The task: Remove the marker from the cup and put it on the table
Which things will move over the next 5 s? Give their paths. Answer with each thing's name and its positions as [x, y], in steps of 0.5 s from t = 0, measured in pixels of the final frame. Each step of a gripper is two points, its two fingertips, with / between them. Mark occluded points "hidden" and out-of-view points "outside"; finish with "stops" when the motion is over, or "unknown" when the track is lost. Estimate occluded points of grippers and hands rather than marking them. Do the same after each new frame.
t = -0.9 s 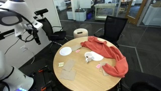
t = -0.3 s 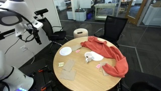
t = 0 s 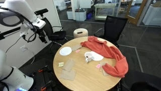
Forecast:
gripper: [47, 42]/[45, 37] [58, 44]/[58, 37] [67, 47]/[68, 40] [73, 52]/[74, 44] [73, 52]/[75, 45] [78, 55]/[80, 48] [83, 57]/[85, 50] [85, 58]/[88, 51] [86, 58]/[88, 51] [86, 58]/[88, 52] [87, 59]/[88, 54]

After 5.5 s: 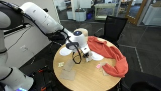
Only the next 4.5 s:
orange and white marker: [88, 58] [88, 57] [89, 55] [89, 56] [89, 64] [90, 69] [92, 69] [93, 71] [93, 76] [93, 76]
gripper: [88, 57]/[88, 56] [89, 55]/[89, 55] [89, 54]/[89, 53] [88, 53]/[89, 52] [87, 62]/[88, 61] [87, 66]/[88, 65] [90, 65]/[90, 64] [91, 68]/[91, 67] [91, 70]/[92, 67] [90, 70]/[94, 64]

